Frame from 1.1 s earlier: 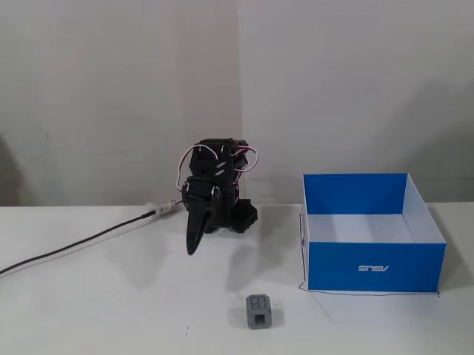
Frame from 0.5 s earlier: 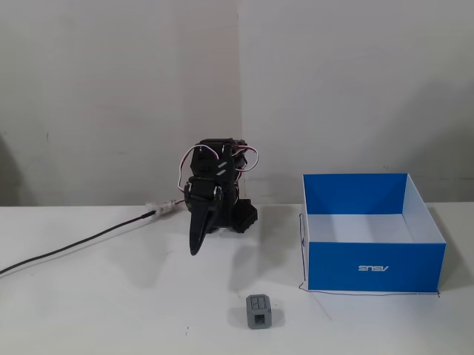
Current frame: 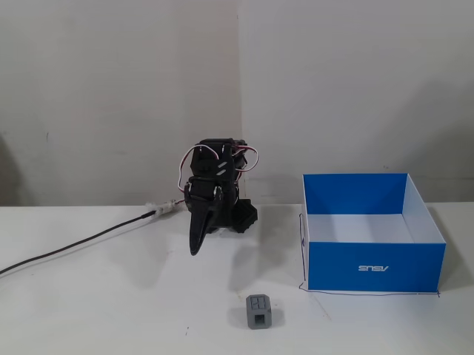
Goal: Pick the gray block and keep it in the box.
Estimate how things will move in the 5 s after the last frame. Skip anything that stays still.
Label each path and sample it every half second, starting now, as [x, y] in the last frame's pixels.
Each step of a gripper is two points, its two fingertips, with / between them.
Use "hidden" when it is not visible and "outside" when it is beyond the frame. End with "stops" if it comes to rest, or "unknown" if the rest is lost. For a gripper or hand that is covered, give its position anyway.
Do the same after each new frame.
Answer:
gray block: [258, 311] [258, 311] [258, 311] [258, 311] [258, 311] [258, 308] [265, 278] [281, 232] [327, 195] [364, 191] hidden
gripper: [201, 265]/[201, 265] [219, 235]/[219, 235] [239, 241]/[243, 239] [245, 259]/[254, 271] [248, 275]/[259, 298] [249, 295]/[260, 322] [249, 293]/[254, 306] [265, 242]/[272, 247] [308, 210]/[322, 210] [344, 202]/[360, 200] [349, 201]/[370, 198]

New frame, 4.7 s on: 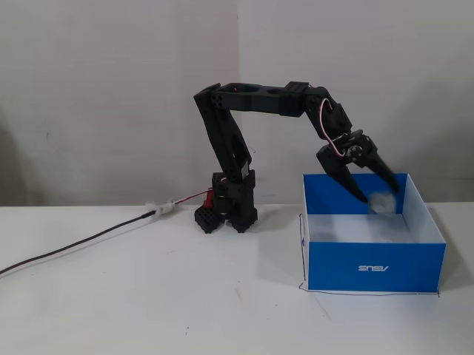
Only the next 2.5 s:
gripper: [351, 207]/[375, 204] [341, 196]/[341, 196] [302, 208]/[302, 208] [239, 209]/[239, 209] [210, 236]/[210, 236] [214, 264]/[214, 264]

